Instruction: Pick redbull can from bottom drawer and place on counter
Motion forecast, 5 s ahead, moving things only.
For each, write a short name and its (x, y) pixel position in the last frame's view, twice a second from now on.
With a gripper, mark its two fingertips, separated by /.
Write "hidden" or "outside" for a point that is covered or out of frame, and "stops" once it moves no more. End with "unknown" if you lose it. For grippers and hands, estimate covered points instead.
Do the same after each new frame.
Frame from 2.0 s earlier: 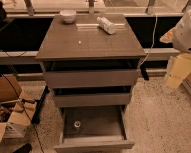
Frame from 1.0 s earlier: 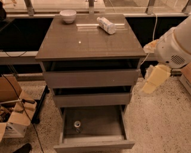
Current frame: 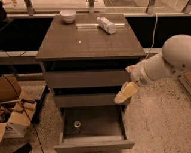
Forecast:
robot gripper: (116, 102)/(126, 69) (113, 105)/(122, 77) (108, 107)/(117, 81) (102, 108)/(112, 84) (93, 110)/(103, 89) (88, 117)/(98, 97) (85, 123)/(95, 104) (84, 124)/(95, 105) (82, 126)/(93, 107) (80, 128)/(91, 110) (79, 131)/(90, 114)

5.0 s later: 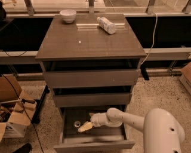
silver Red Bull can: (78, 127) (78, 127) (78, 127) (78, 127) (78, 127) (81, 126) (88, 125) (94, 126) (102, 114) (110, 94) (115, 66)
robot gripper: (79, 131)/(90, 114) (76, 131)/(86, 116) (73, 131)/(82, 118) (70, 129)/(76, 120) (71, 127)/(75, 121) (74, 125)/(77, 120) (81, 123)/(84, 118) (87, 124)/(89, 118) (94, 111)/(96, 106) (100, 90)/(102, 84) (104, 62)/(107, 56)

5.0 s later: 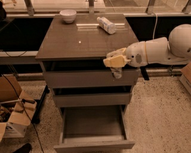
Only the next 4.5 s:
silver Red Bull can: (115, 66) (114, 63) (113, 55) (112, 46) (110, 40) (108, 35) (106, 34) (104, 36) (103, 36) (95, 65)
robot gripper: (104, 62)/(107, 56) (103, 58)/(106, 52) (103, 49)/(106, 44) (102, 39)/(105, 34) (101, 31)/(104, 27) (100, 26)/(102, 22) (98, 25)/(100, 21) (96, 26)/(100, 21) (92, 27)/(101, 20) (90, 27)/(101, 20)

